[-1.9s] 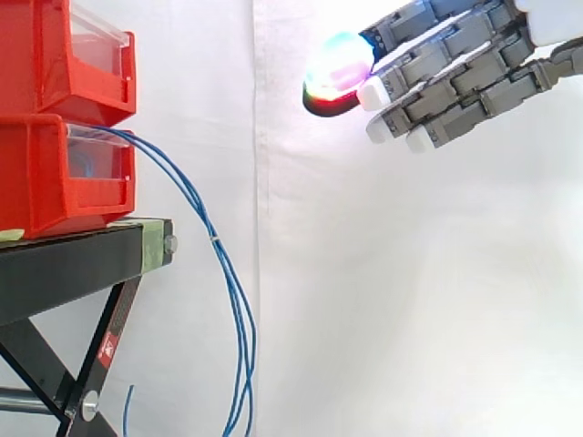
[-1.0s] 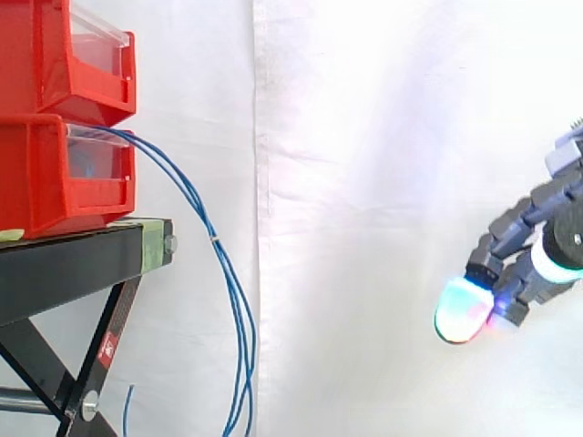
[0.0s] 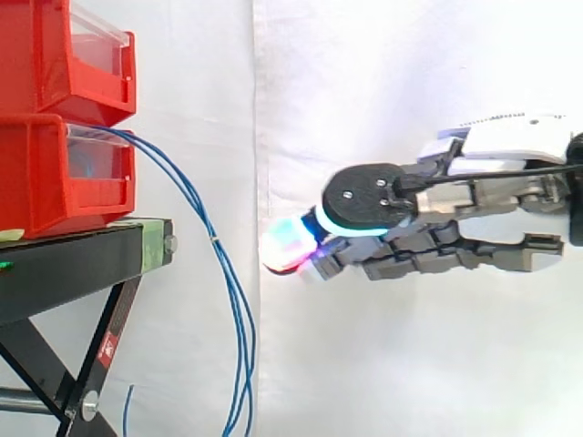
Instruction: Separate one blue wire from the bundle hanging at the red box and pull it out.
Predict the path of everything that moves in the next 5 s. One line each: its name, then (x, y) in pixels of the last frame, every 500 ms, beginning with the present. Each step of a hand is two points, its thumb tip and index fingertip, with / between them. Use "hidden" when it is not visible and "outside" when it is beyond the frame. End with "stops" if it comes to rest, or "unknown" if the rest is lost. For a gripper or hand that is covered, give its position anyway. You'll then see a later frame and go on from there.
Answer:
five-fingered robot hand: (328, 208)/(273, 251) (215, 225)/(187, 265) (184, 208)/(166, 249) (166, 175)/(149, 220) (148, 160)/(140, 208) (158, 196)/(149, 239) (167, 217)/(154, 259) (172, 224)/(155, 266) (174, 228)/(156, 269) (173, 229)/(154, 271) (171, 221)/(154, 270)

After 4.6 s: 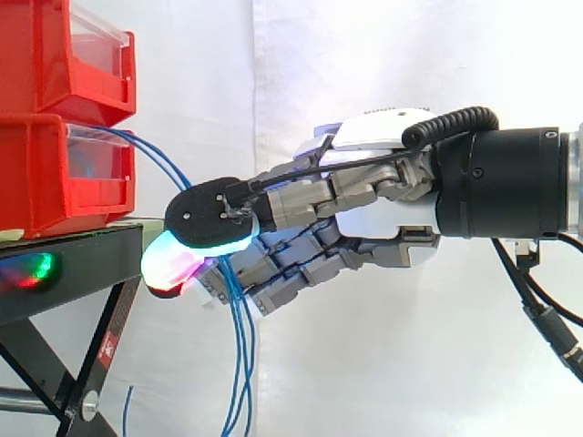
five-fingered robot hand: (173, 229)/(153, 271) (171, 218)/(154, 270) (171, 207)/(156, 267) (178, 199)/(161, 260) (188, 202)/(168, 260) (198, 205)/(175, 260) (202, 203)/(177, 259) (194, 173)/(167, 226) (197, 176)/(171, 224) (201, 190)/(178, 233) (197, 210)/(173, 249)

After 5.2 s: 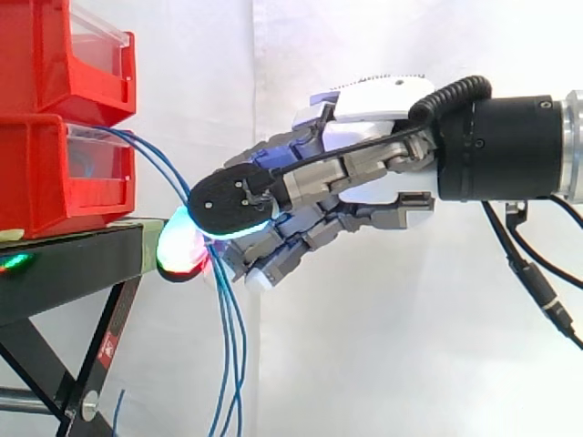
blue wire: (217, 273) (215, 272) (213, 270) (211, 269) (209, 265) (206, 261) (204, 258) (199, 249) (201, 246) (204, 246) (222, 246)
blue wire: (220, 271) (218, 269) (217, 268) (215, 266) (213, 263) (211, 259) (208, 257) (204, 250) (207, 247) (215, 246) (262, 231)
blue wire: (223, 269) (222, 268) (220, 266) (219, 264) (217, 262) (216, 259) (216, 257) (219, 250) (227, 247) (235, 241) (299, 201)
five-fingered robot hand: (196, 218)/(171, 255) (191, 212)/(168, 250) (186, 207)/(165, 245) (180, 202)/(162, 240) (180, 189)/(160, 231) (180, 176)/(157, 221) (179, 169)/(151, 212) (180, 148)/(141, 189) (185, 134)/(139, 172) (189, 126)/(143, 159) (189, 123)/(143, 158)

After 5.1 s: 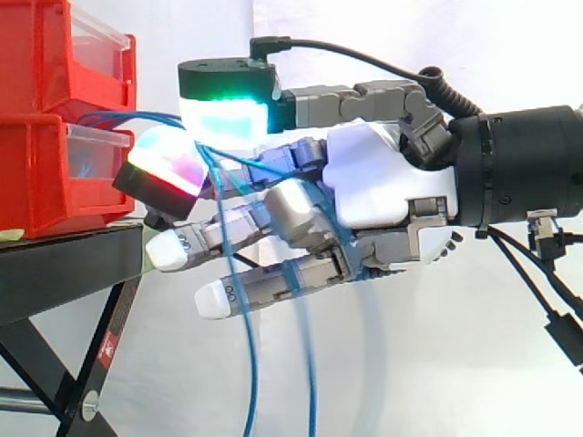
blue wire: (226, 246) (222, 246) (222, 246) (222, 246) (223, 249) (225, 249) (231, 242) (258, 221) (287, 203) (314, 194) (337, 199)
blue wire: (273, 228) (308, 207) (304, 208) (300, 209) (303, 207) (318, 203) (339, 198) (346, 184) (353, 167) (362, 149) (375, 151)
blue wire: (314, 191) (220, 250) (269, 226) (318, 201) (344, 184) (343, 177) (328, 175) (337, 172) (345, 161) (353, 143) (363, 148)
five-fingered robot hand: (189, 123)/(143, 158) (188, 124)/(142, 159) (188, 124)/(142, 160) (188, 124)/(141, 161) (187, 124)/(141, 161) (187, 125)/(141, 161) (192, 127)/(147, 164) (215, 133)/(178, 174) (234, 130)/(204, 176) (248, 119)/(226, 166) (269, 139)/(260, 184)

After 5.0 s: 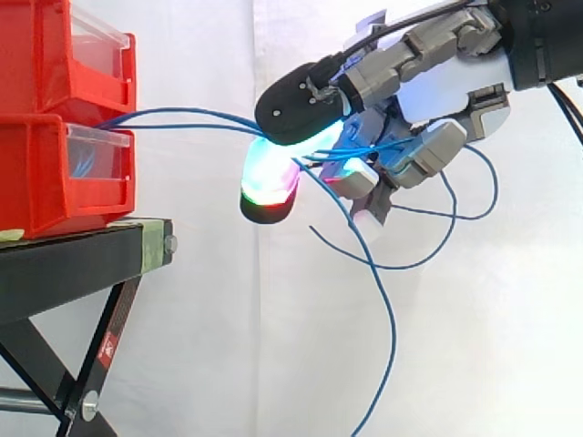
blue wire: (337, 199) (335, 190) (318, 209) (235, 223) (208, 248) (203, 248) (198, 249) stops
blue wire: (375, 151) (375, 144) (364, 106) (342, 91) (342, 95) (342, 96) (343, 96) (345, 95) (345, 96) (343, 96) (348, 94)
blue wire: (363, 148) (363, 142) (337, 90) (314, 69) (321, 80) (326, 79) (332, 78) (336, 75) (330, 73) (338, 80) (348, 75)
five-fingered robot hand: (269, 139)/(260, 184) (268, 133)/(260, 178) (232, 75)/(221, 127) (216, 42)/(207, 94) (217, 46)/(210, 98) (217, 41)/(211, 94) (217, 36)/(213, 90) (215, 31)/(216, 85) (216, 34)/(220, 82) (220, 41)/(220, 82) (216, 27)/(223, 79)

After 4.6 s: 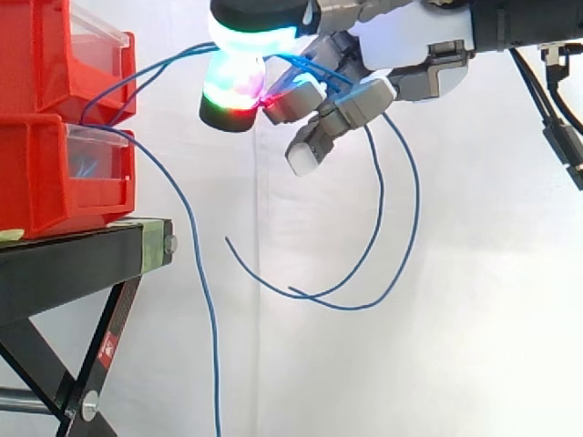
blue wire: (343, 96) (350, 93) (353, 90) (355, 94) (361, 105) (365, 99) (367, 95) (367, 93) (362, 102) (363, 106) (368, 104)
blue wire: (349, 82) (348, 73) (345, 66) (336, 64) (335, 67) (351, 66) (353, 62) (354, 58) (334, 60) (318, 58) (350, 74)
five-fingered robot hand: (220, 38)/(220, 82) (215, 25)/(224, 78) (212, 20)/(226, 76) (217, 32)/(226, 76) (225, 47)/(225, 77) (222, 34)/(225, 75) (214, 13)/(226, 74) (212, 16)/(226, 74) (215, 31)/(227, 75) (227, 59)/(226, 78) (227, 53)/(226, 77)

